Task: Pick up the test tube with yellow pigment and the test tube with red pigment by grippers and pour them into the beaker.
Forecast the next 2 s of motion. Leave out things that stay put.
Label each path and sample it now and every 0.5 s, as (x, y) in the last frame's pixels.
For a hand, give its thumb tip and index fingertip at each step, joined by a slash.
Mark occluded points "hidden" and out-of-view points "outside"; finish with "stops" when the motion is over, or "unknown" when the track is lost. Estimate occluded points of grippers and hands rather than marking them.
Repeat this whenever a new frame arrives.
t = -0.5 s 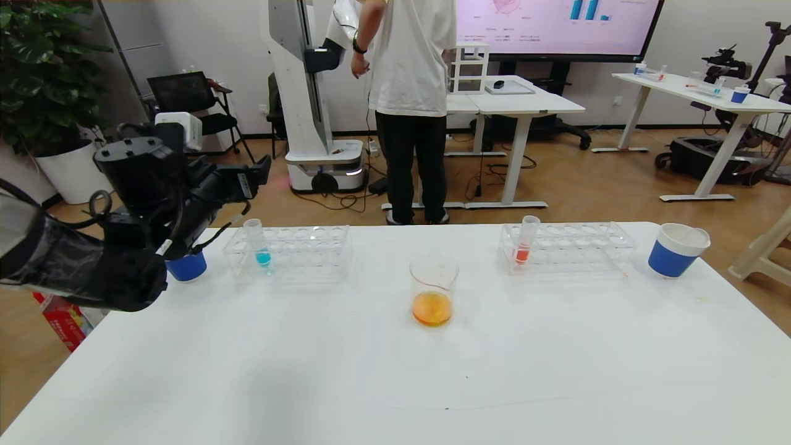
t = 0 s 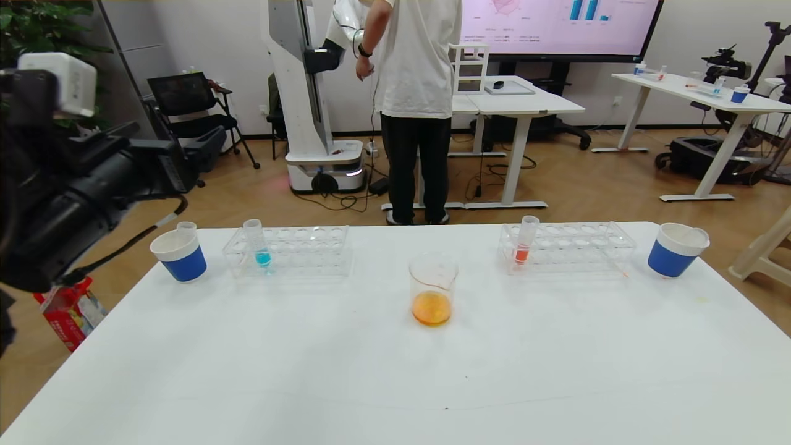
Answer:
human hand: (372, 70)/(362, 79) (378, 74)/(368, 82) (383, 77)/(373, 85) (386, 79)/(376, 88) (389, 81)/(379, 90)

